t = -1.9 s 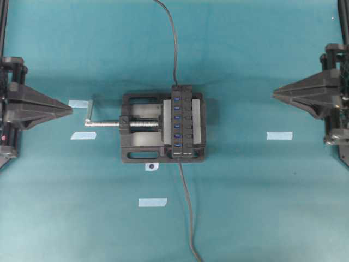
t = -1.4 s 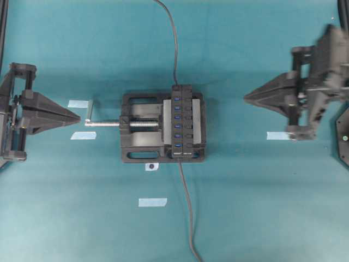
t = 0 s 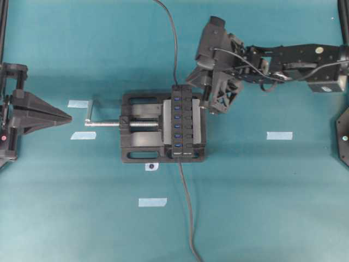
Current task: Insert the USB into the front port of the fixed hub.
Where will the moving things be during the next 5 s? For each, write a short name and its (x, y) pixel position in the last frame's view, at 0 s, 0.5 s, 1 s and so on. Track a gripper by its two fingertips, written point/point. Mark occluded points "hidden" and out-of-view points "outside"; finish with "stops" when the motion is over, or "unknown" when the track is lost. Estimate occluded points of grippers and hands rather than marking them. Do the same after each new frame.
black USB plug with cable: (177, 88) (177, 88) (177, 88) (177, 88) (177, 88) (177, 89) (177, 96) (177, 103) (177, 112) (179, 130) (179, 140)
robot's right gripper: (186, 79)/(186, 79) (180, 81)/(181, 80) (177, 99)/(185, 69) (170, 96)/(178, 67) (170, 97)/(177, 71) (173, 88)/(174, 85) (173, 87)/(173, 84) (172, 89)/(173, 86) (174, 117)/(175, 114) (176, 133)/(177, 130) (178, 140)/(178, 138)

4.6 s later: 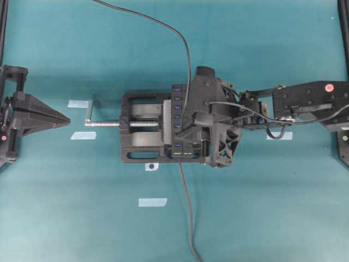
black USB plug with cable: (179, 133) (179, 141) (178, 143) stops
robot's right gripper: (177, 134)/(177, 131) (178, 140)/(178, 138) (177, 142)/(177, 140) (176, 143)/(176, 140) (174, 143)/(175, 140) (174, 140)/(174, 137) (176, 140)/(176, 137) (173, 142)/(173, 140) (175, 143)/(175, 140) (174, 144)/(174, 141) (177, 145)/(177, 142)

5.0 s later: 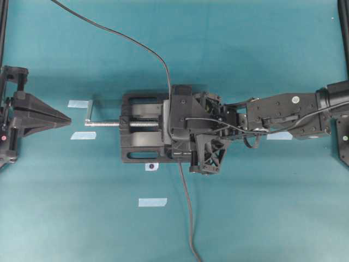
robot's left gripper: (73, 122)/(73, 124) (73, 122)/(73, 124) (73, 122)/(73, 124) (73, 122)/(73, 124) (71, 122)/(71, 123) (70, 123)/(70, 125) (69, 125)/(69, 126) (67, 127)/(67, 129) stops
robot's right gripper: (177, 145)/(177, 142) (177, 145)/(178, 143) (180, 146)/(180, 144) (179, 146)/(180, 143) (179, 158)/(181, 129) (179, 153)/(181, 122) (190, 147)/(192, 115) (215, 142)/(216, 108) (228, 142)/(229, 108) (238, 138)/(238, 104) (238, 138)/(238, 104)

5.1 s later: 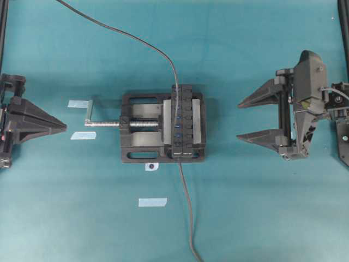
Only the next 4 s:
robot's right gripper: (238, 138)/(239, 104) (242, 139)/(244, 108) (253, 135)/(253, 105) (278, 130)/(275, 100) (290, 131)/(286, 101) (292, 132)/(288, 102) (295, 129)/(292, 99) (295, 130)/(292, 101) unknown

